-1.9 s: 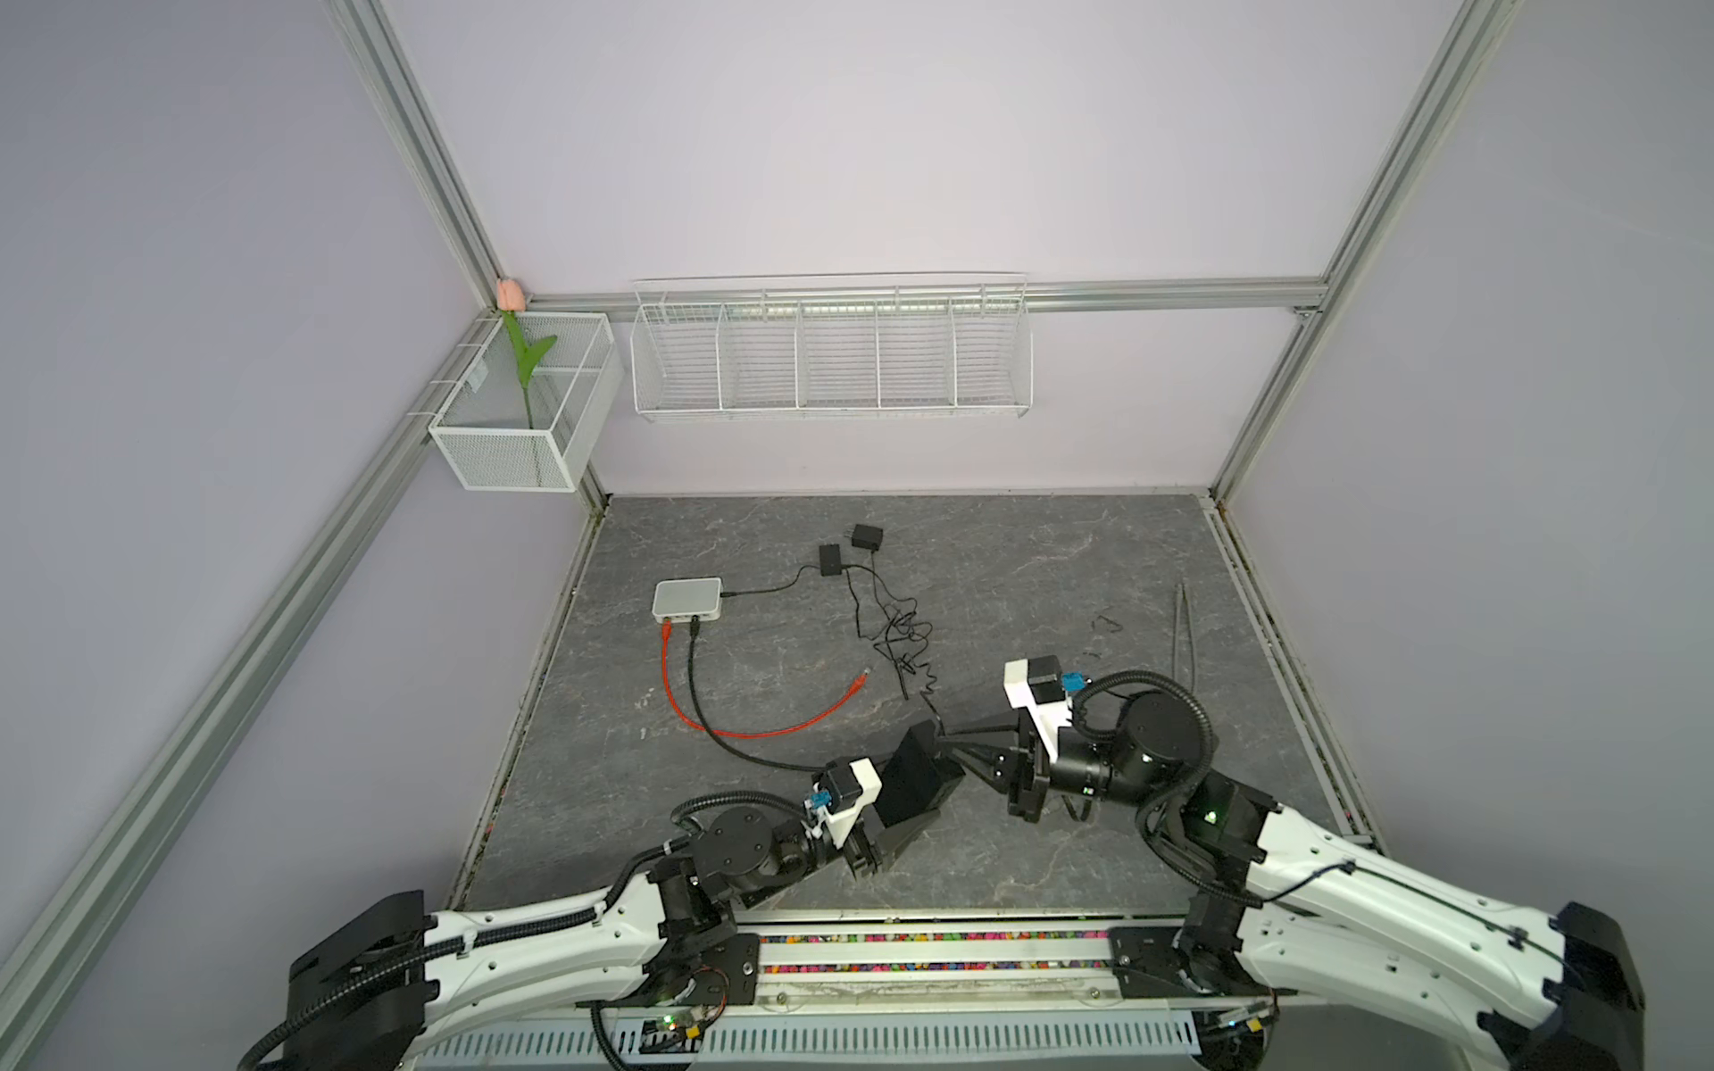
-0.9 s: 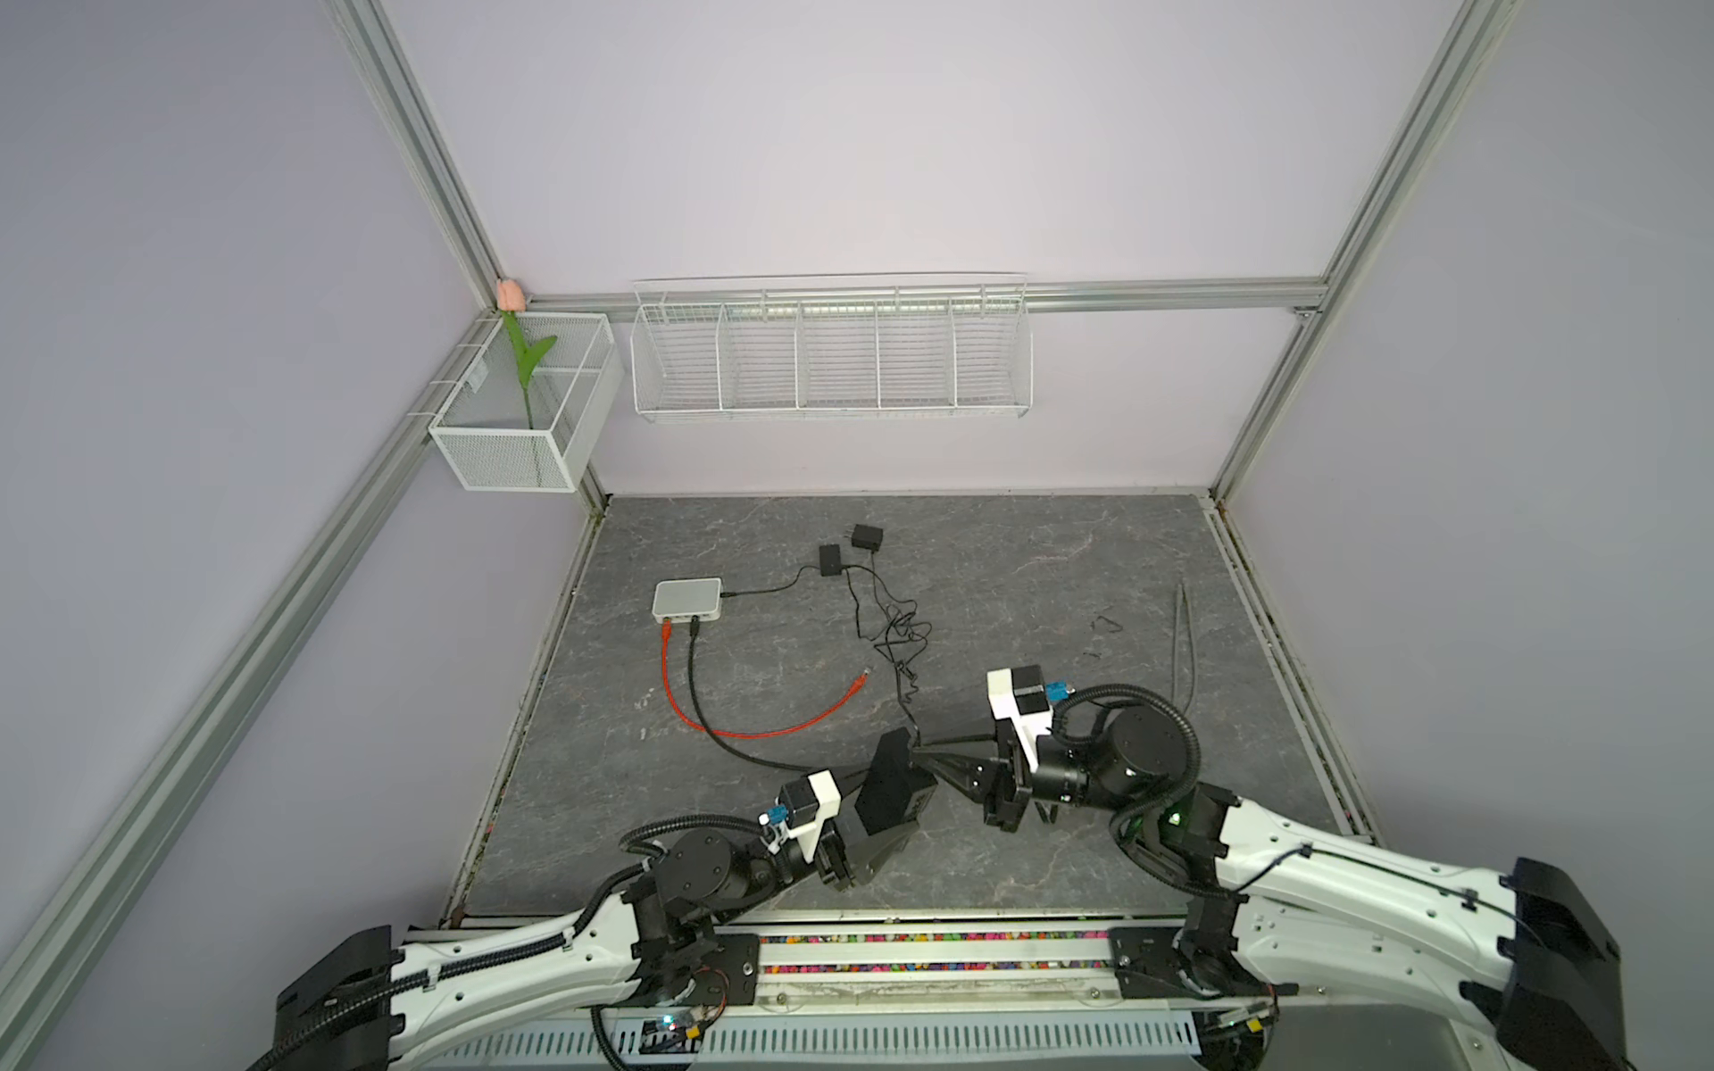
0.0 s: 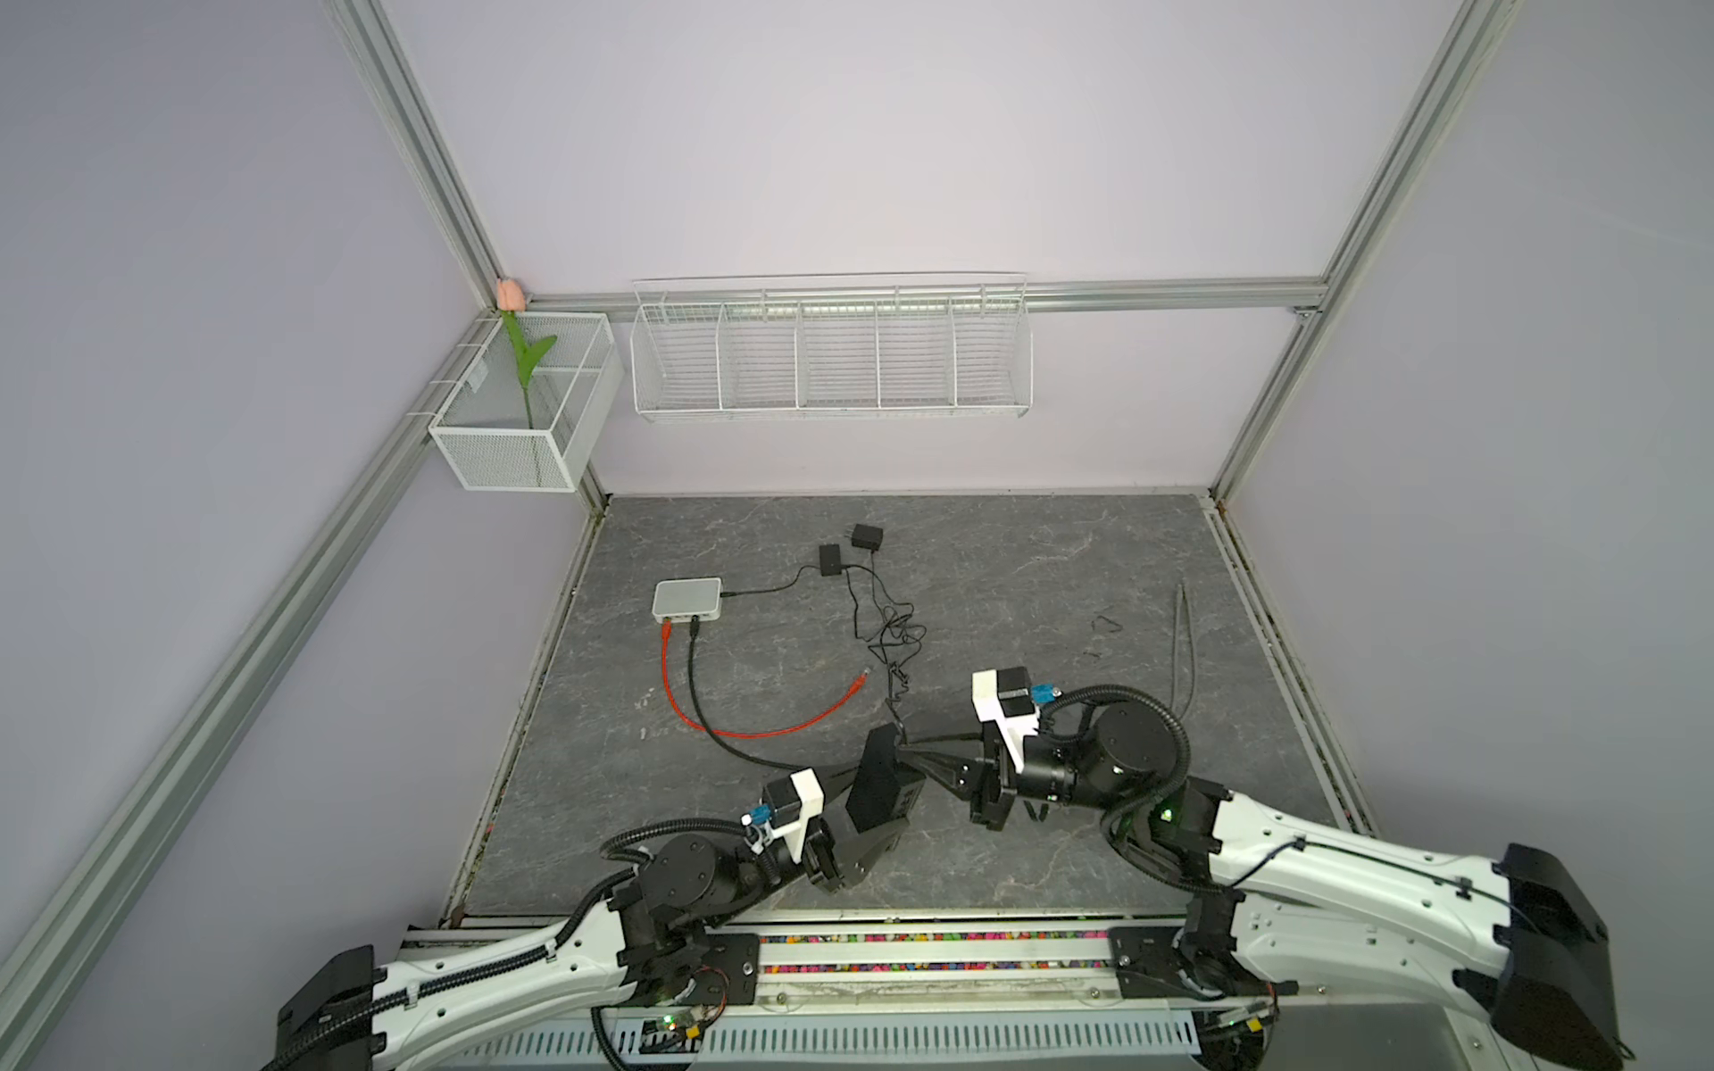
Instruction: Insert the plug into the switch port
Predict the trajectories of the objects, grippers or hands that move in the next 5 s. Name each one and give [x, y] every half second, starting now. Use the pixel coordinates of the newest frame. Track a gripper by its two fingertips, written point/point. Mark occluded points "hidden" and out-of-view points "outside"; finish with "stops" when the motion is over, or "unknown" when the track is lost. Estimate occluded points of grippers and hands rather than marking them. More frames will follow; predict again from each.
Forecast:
black network switch: [878, 776] [873, 776] [875, 776] [875, 773] [871, 769] [860, 760] [827, 743] [805, 741] stops
left gripper: [903, 819]/[854, 774] [897, 819]/[852, 774] [899, 817]/[852, 774] [899, 815]/[851, 770] [893, 810]/[845, 767] [883, 794]/[835, 759] [853, 771]/[805, 749] [834, 766]/[784, 751] stops
right gripper: [897, 744]/[897, 752] [892, 742]/[892, 750] [916, 733]/[901, 759] [937, 718]/[914, 764] [964, 693]/[931, 743] [985, 688]/[995, 735] [924, 697]/[945, 731] [884, 697]/[893, 729] [872, 696]/[879, 722] [873, 707]/[876, 718] [897, 726]/[900, 734]

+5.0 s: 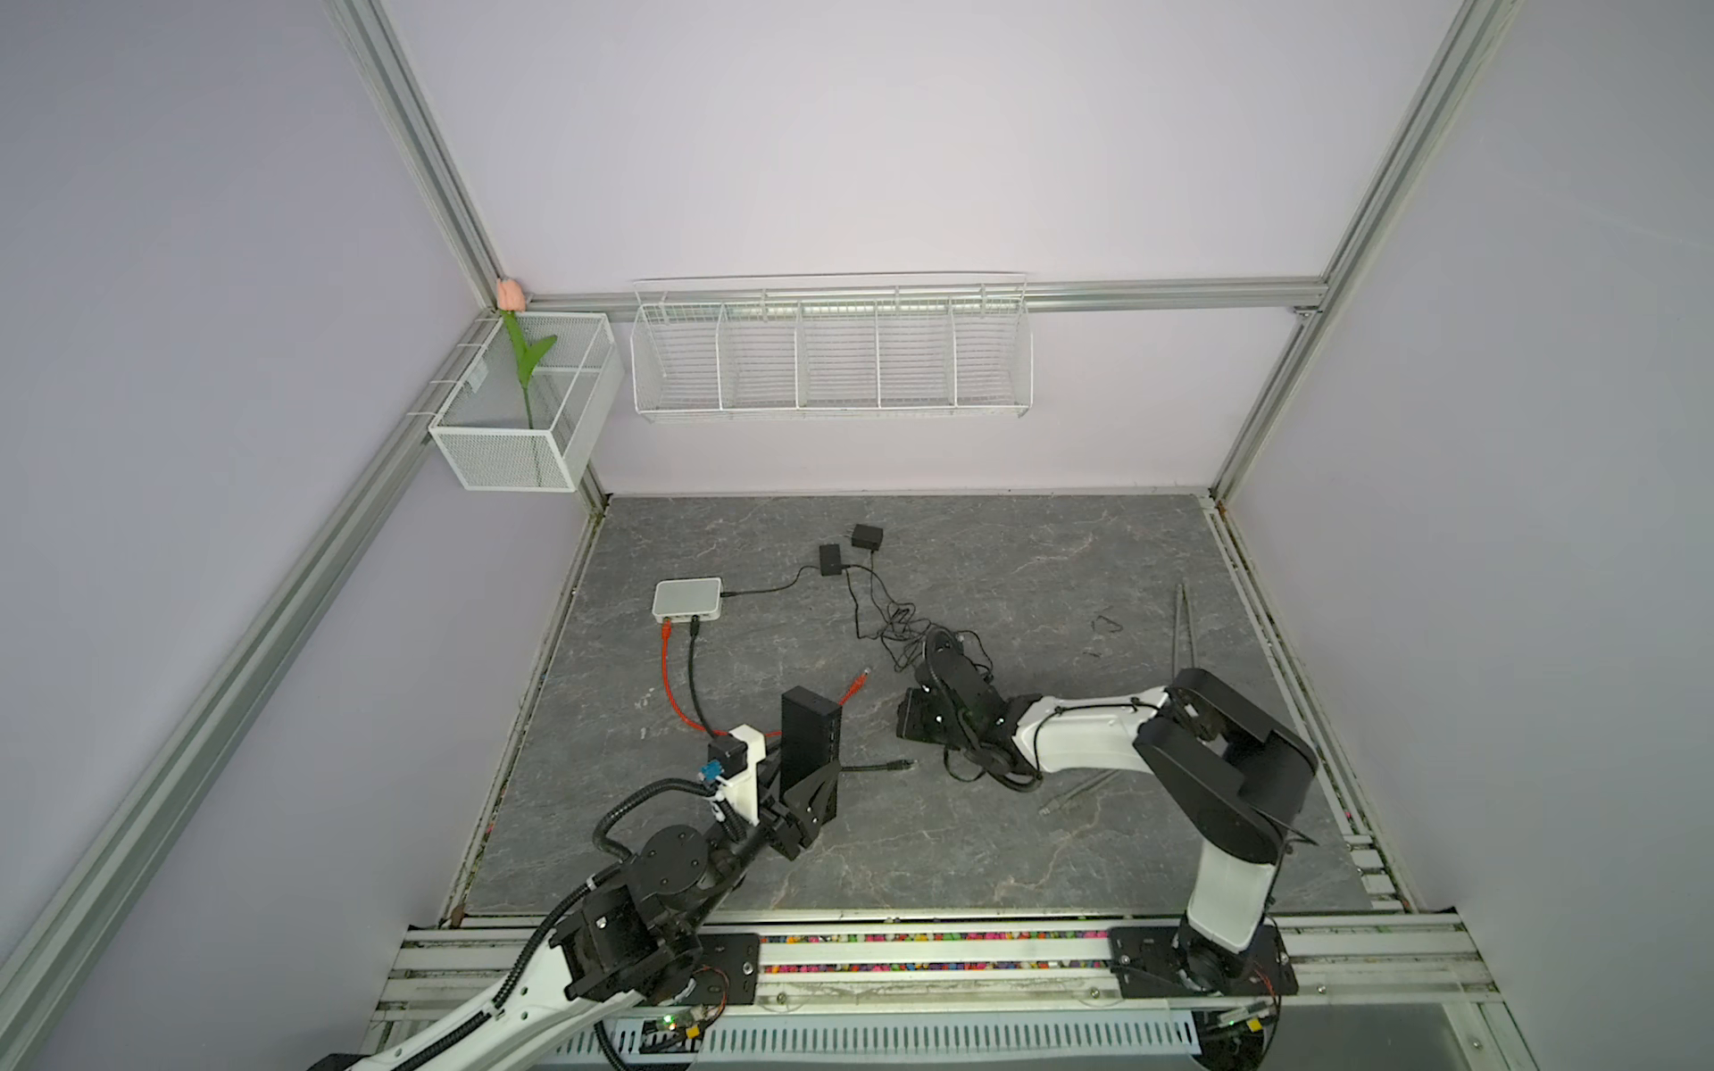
black network switch: [809, 739] [865, 755] [884, 762] [903, 768] stops
left gripper: [836, 766]/[785, 750] [881, 787]/[838, 755] [900, 799]/[858, 758] [919, 811]/[878, 760] stops
right gripper: [897, 726]/[900, 734] [940, 651]/[940, 659] [951, 675]/[951, 683] [961, 699]/[961, 707] [954, 726]/[954, 734] [946, 736]/[946, 744] stops

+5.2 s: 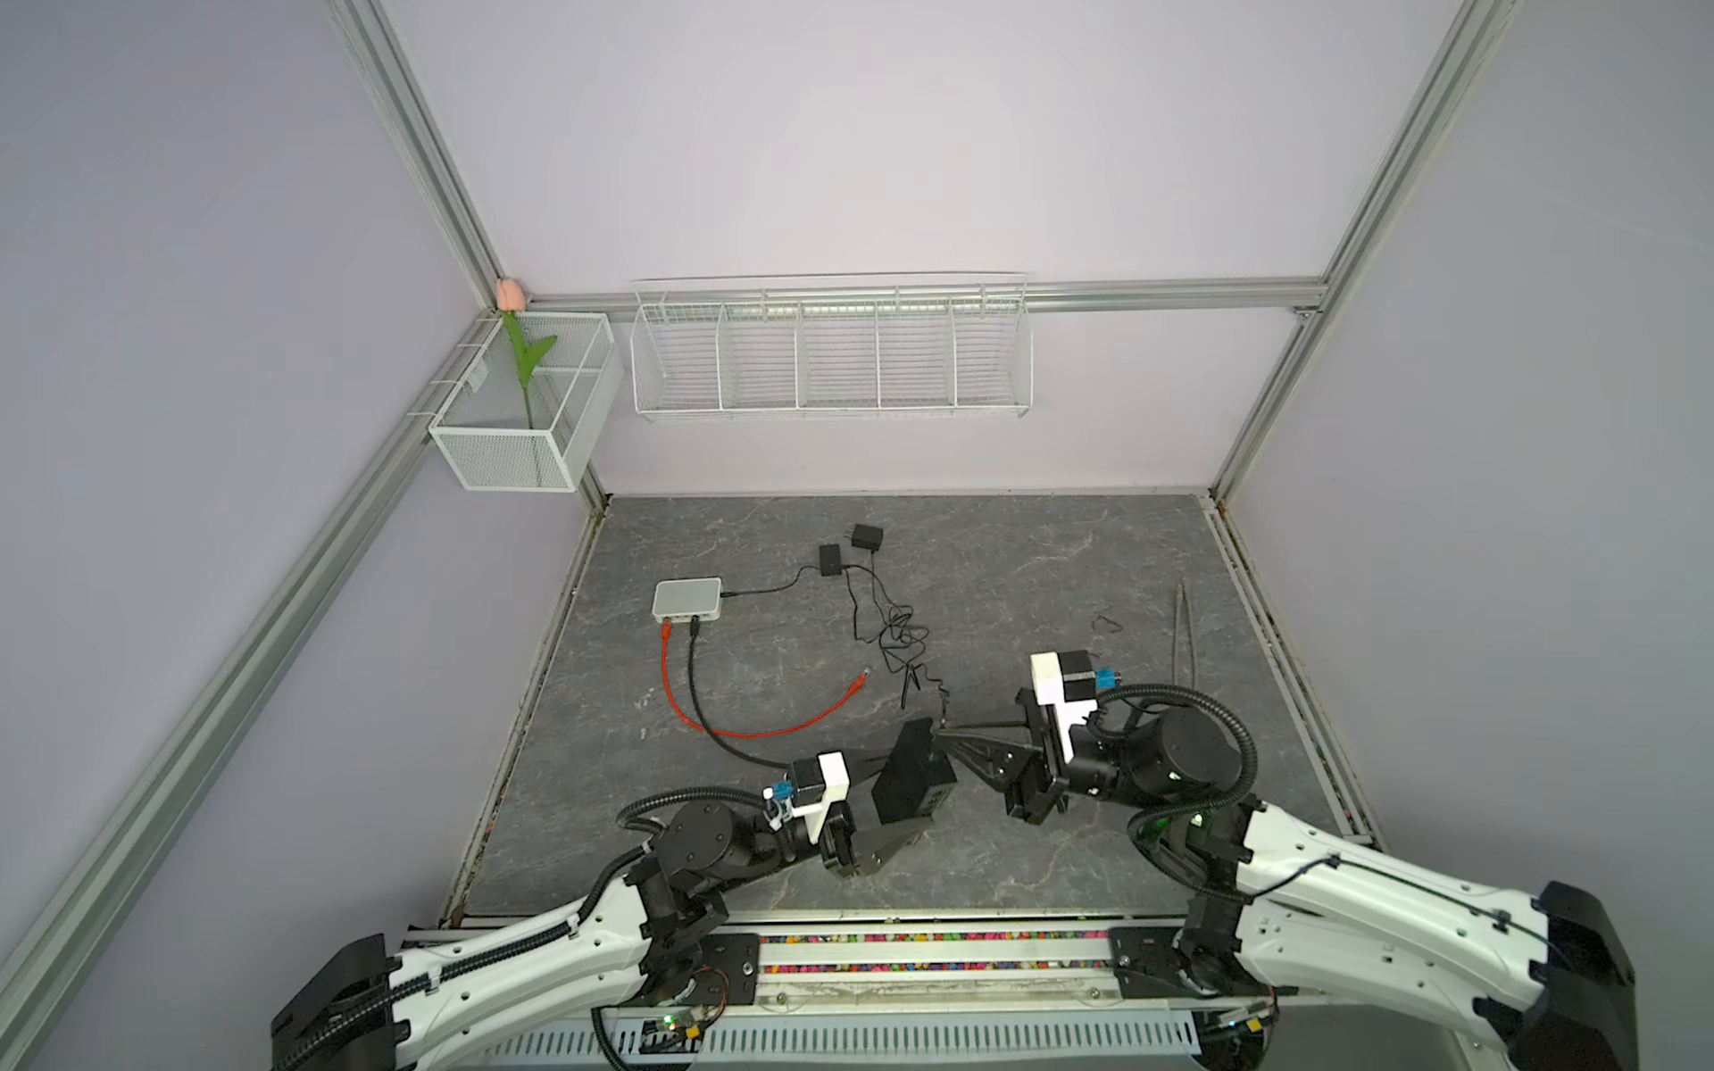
black network switch: [910, 771] [906, 764] [899, 763] [893, 759] [886, 751] [872, 728] [862, 703] [859, 709] [866, 714] [907, 718] [936, 721]
thin black power cable with plug: [903, 643] [903, 643] [901, 643] [900, 643] [900, 642] [897, 637] [893, 632] [895, 627] [901, 615] [919, 605] [930, 599]
left gripper: [927, 819]/[889, 758] [923, 813]/[884, 756] [918, 808]/[878, 755] [913, 802]/[872, 753] [908, 792]/[863, 747] [897, 767]/[848, 731] [888, 744]/[837, 710] [885, 749]/[835, 714] [890, 751]/[842, 720] [925, 749]/[885, 725] [950, 745]/[914, 728]
right gripper: [935, 731]/[935, 739] [928, 727]/[928, 735] [921, 724]/[921, 732] [915, 719]/[915, 727] [918, 714]/[910, 731] [940, 733]/[940, 775] [938, 748]/[970, 799] [907, 661]/[920, 700] [927, 595]/[937, 631] [969, 585]/[976, 621] [1007, 593]/[1013, 633]

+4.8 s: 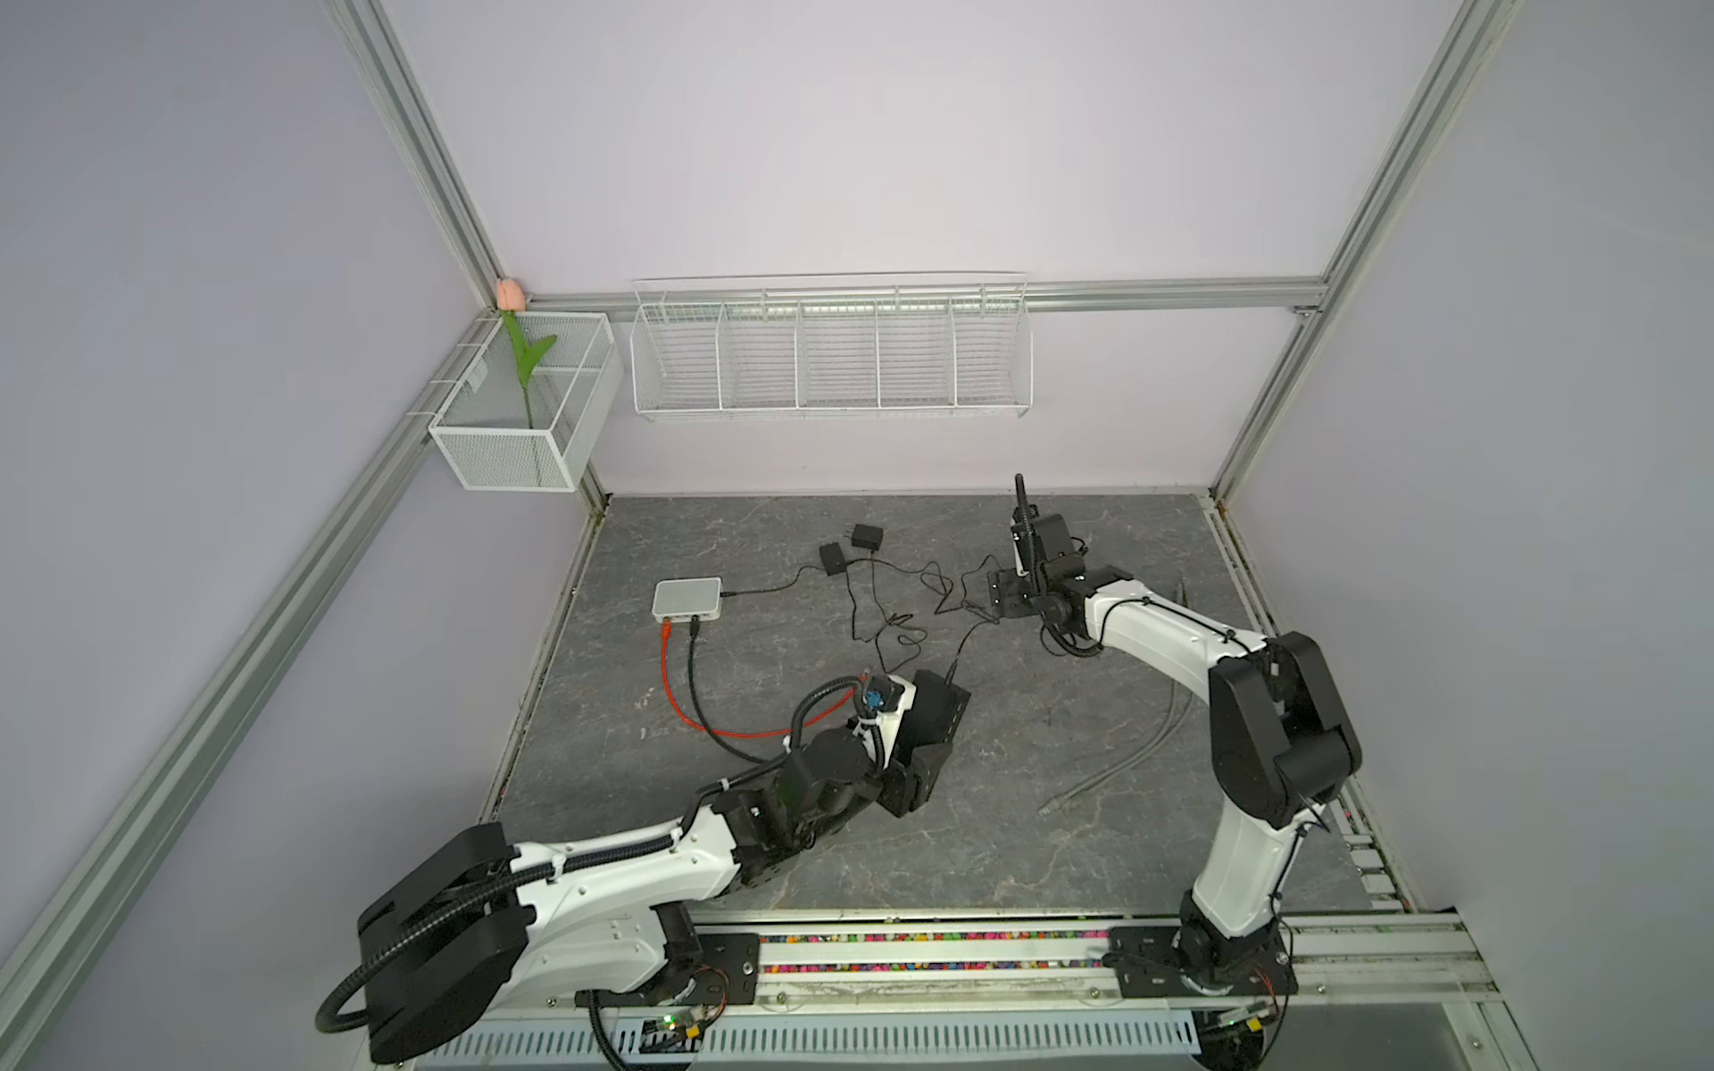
left gripper: [945, 747]/[910, 728] [957, 743]/[920, 728] [968, 739]/[930, 728] [975, 734]/[935, 726] [969, 730]/[925, 722] [961, 726]/[918, 715] [931, 731]/[915, 700] [907, 738]/[907, 693] [897, 746]/[898, 699] stops
right gripper: [994, 578]/[999, 616] [1027, 616]/[1035, 659] [1061, 653]/[1072, 702] [1087, 683]/[1103, 739] [1076, 675]/[1105, 730] [1062, 688]/[1101, 738] [1054, 757]/[1103, 785] [1046, 799]/[1098, 813] [1038, 811]/[1089, 819] [1035, 818]/[1084, 823] [1035, 808]/[1072, 810]

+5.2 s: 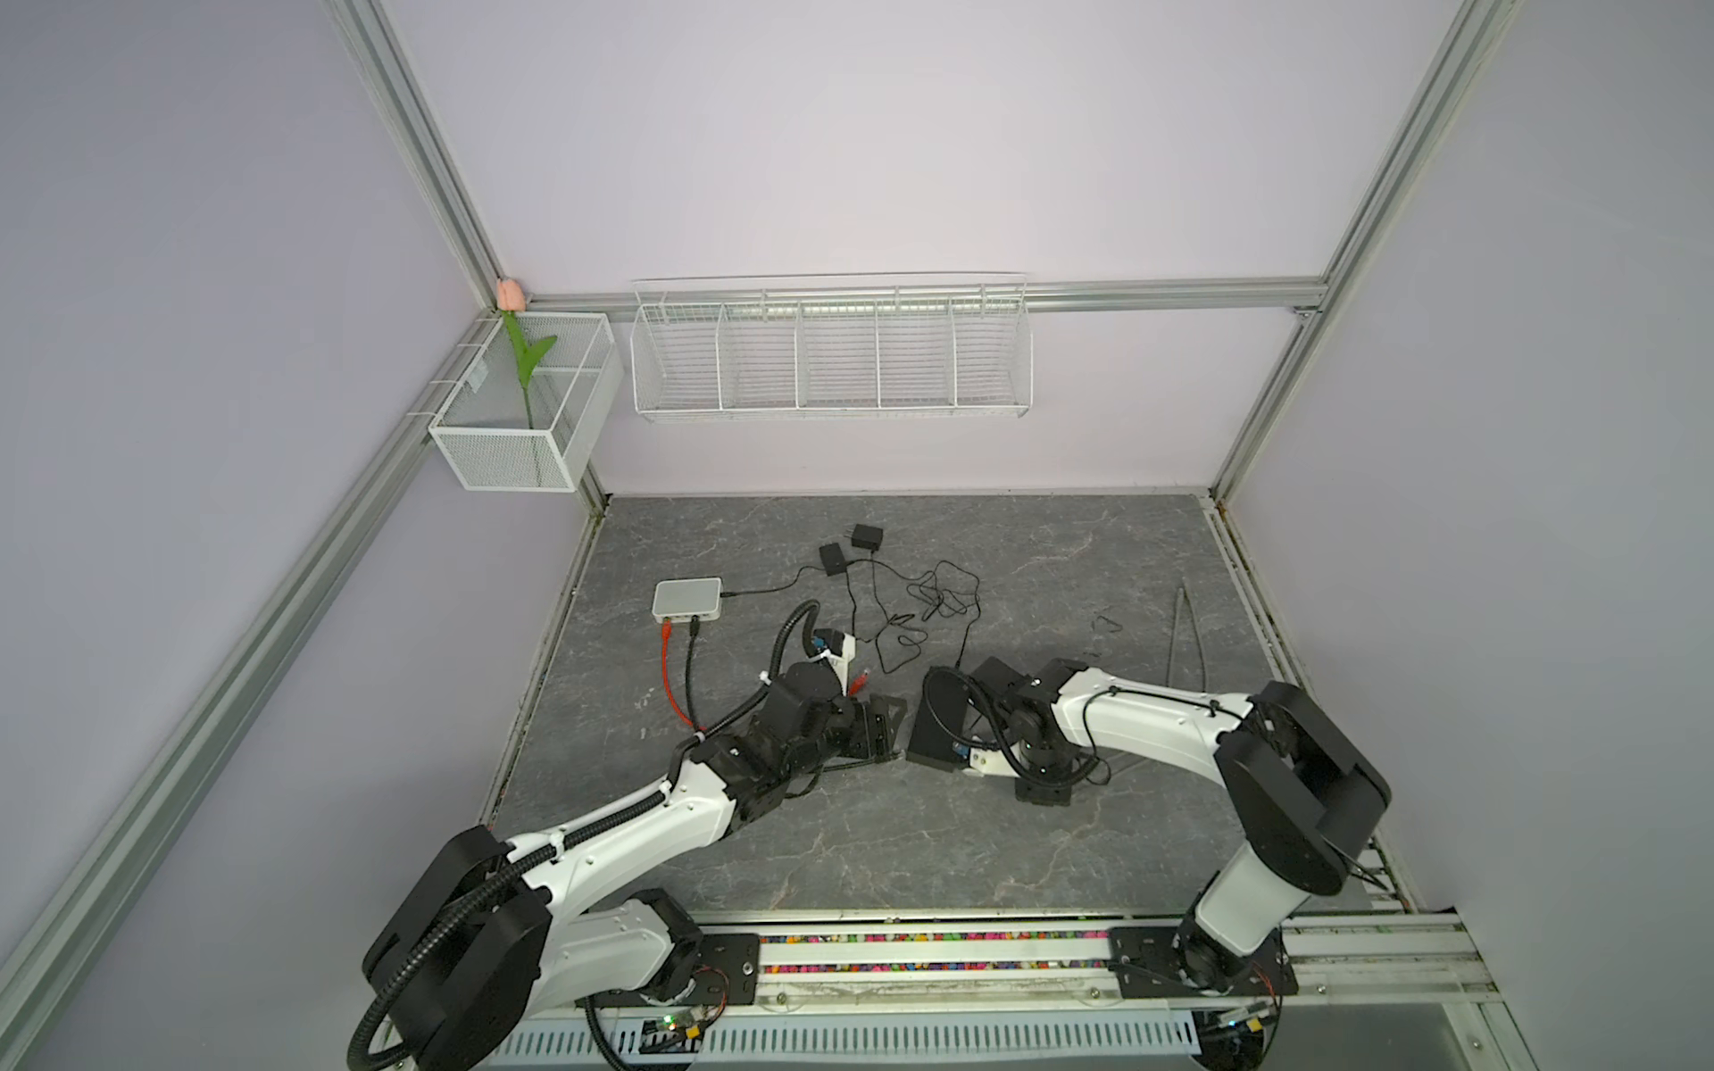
right gripper: [1031, 801]/[1053, 803] [1020, 739]/[1034, 744] [1004, 742]/[1018, 747] [992, 767]/[1005, 772] [991, 781]/[1004, 786] [981, 786]/[994, 791] [976, 789]/[989, 794] stops

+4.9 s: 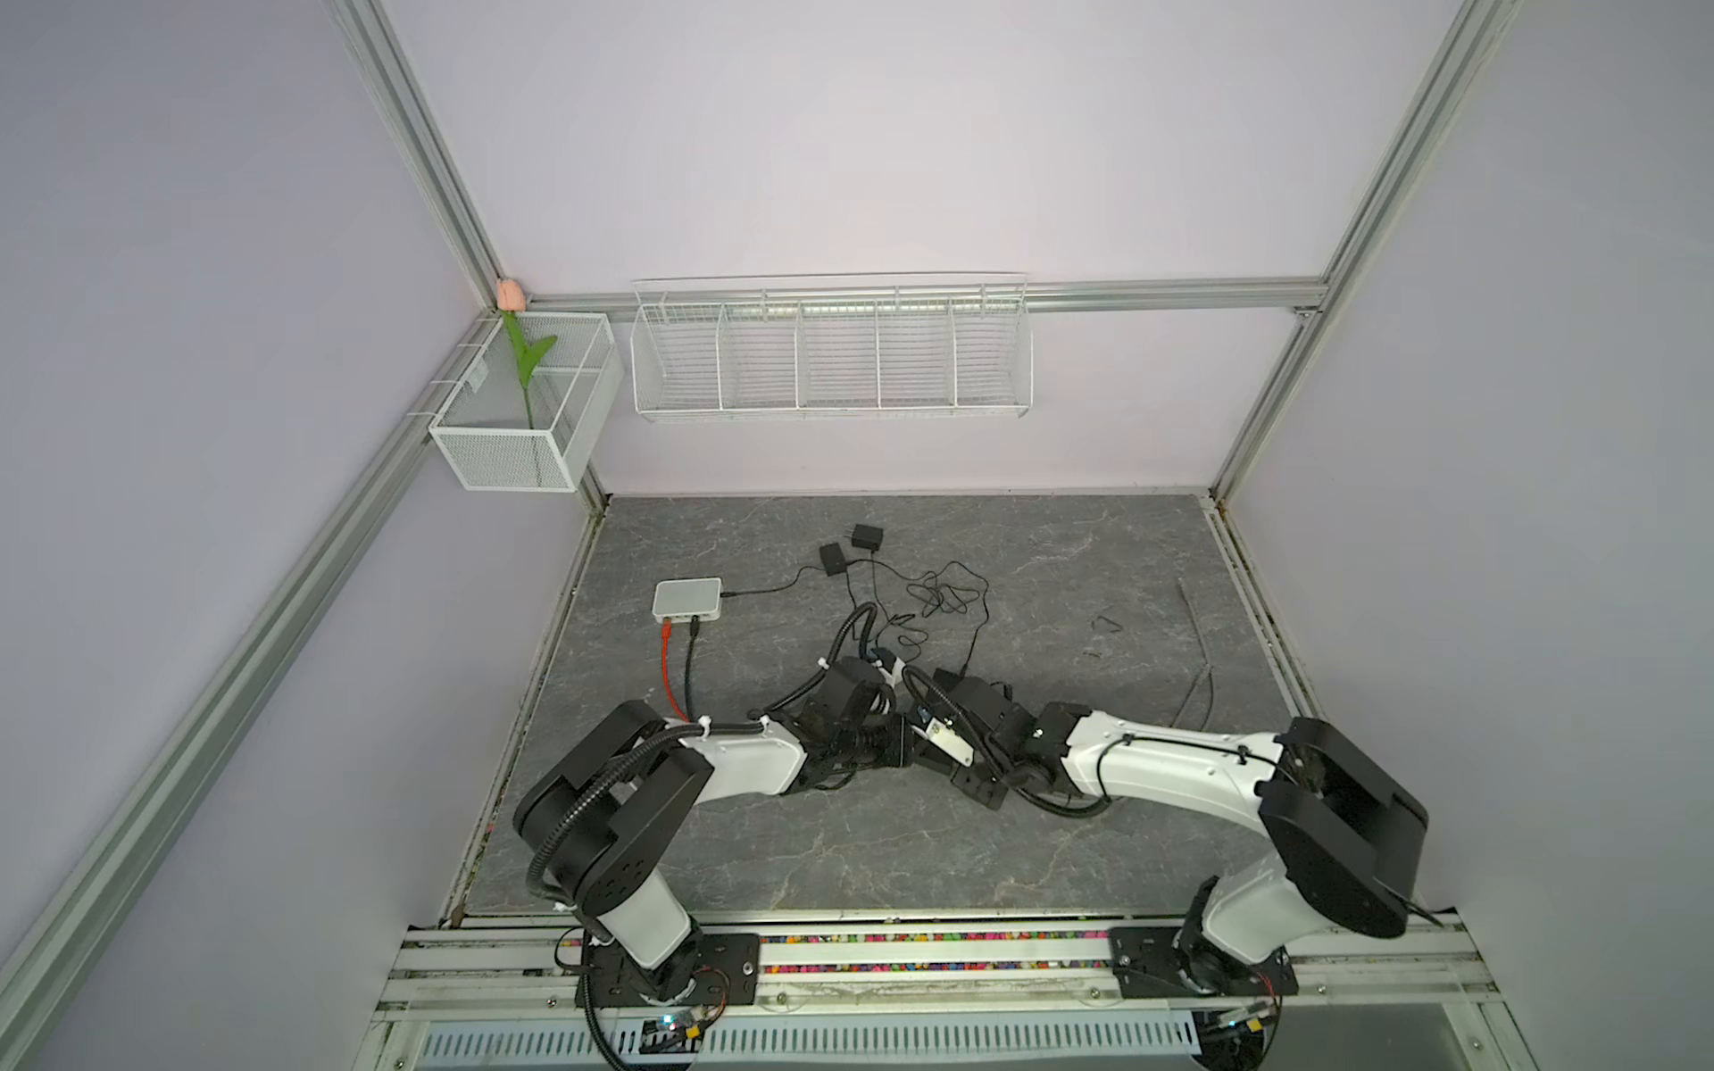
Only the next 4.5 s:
right gripper: [969, 795]/[986, 803] [967, 785]/[999, 801] [980, 766]/[1023, 790] [973, 779]/[1020, 801] [968, 777]/[1010, 797] [968, 778]/[1009, 799] [964, 776]/[1007, 795] [964, 773]/[1007, 792] [960, 767]/[1002, 787] [951, 742]/[991, 766]

